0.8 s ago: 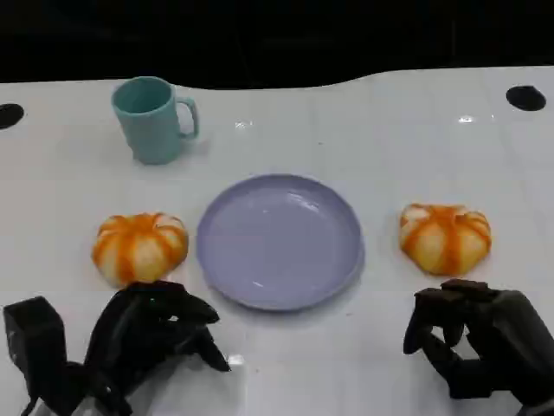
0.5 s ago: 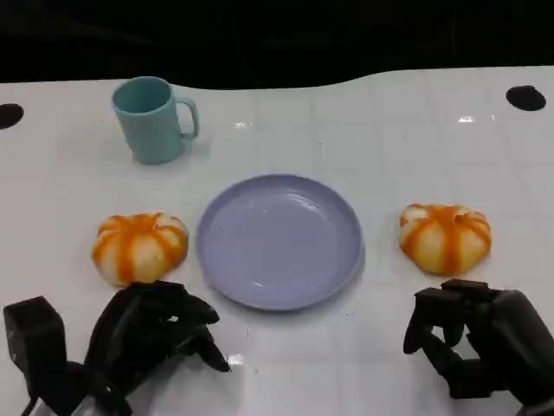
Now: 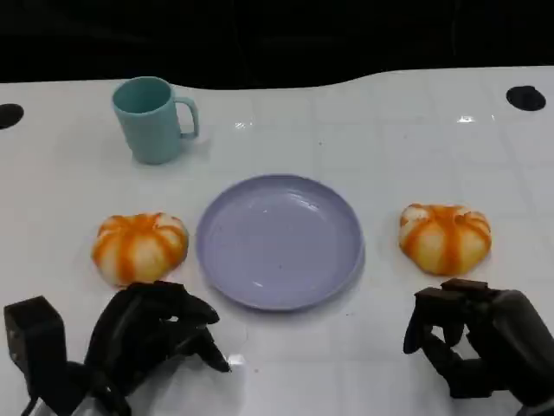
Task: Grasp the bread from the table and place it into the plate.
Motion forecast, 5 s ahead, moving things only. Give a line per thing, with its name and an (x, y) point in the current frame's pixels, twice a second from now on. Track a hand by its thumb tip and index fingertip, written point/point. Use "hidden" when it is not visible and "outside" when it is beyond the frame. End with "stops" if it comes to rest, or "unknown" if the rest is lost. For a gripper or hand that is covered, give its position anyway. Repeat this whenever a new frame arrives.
orange-striped bread roll: (445, 239) (445, 239) (445, 239) (445, 239) (445, 239) (445, 239) (439, 240) (429, 212) (382, 190) (333, 207) (302, 227)
left robot hand: (228, 369)/(217, 319) (228, 369)/(217, 318) (228, 369)/(217, 318) (228, 368)/(217, 318) (230, 369)/(219, 318) (230, 369)/(220, 318) (231, 368)/(221, 317) (230, 369)/(221, 317) (230, 375)/(221, 323) (232, 381)/(223, 330) (235, 385)/(226, 334)
right robot hand: (422, 336)/(408, 351) (424, 316)/(400, 320) (433, 303)/(410, 268) (444, 292)/(425, 210) (441, 288)/(415, 196) (439, 283)/(412, 203) (436, 275)/(409, 219) (421, 250)/(402, 199) (377, 231)/(355, 180) (335, 246)/(303, 198) (308, 265)/(268, 213)

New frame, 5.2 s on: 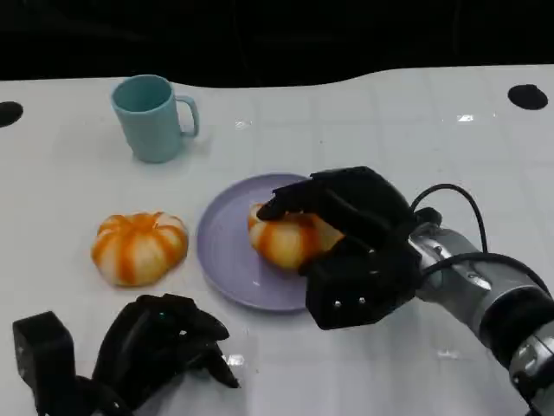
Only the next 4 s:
orange-striped bread roll: (294, 233) (274, 262) stops
left robot hand: (237, 387)/(228, 335) (237, 387)/(228, 335) (237, 386)/(228, 334) (237, 385)/(228, 333) (236, 383)/(227, 332) (231, 382)/(221, 331) (230, 379)/(221, 328) stops
right robot hand: (300, 270)/(258, 216) (284, 247)/(250, 170) (308, 260)/(276, 197) (338, 278)/(309, 231) (391, 310)/(368, 293) (425, 328)/(405, 332) (434, 323)/(414, 332) (431, 324)/(412, 333) (428, 326)/(410, 336)

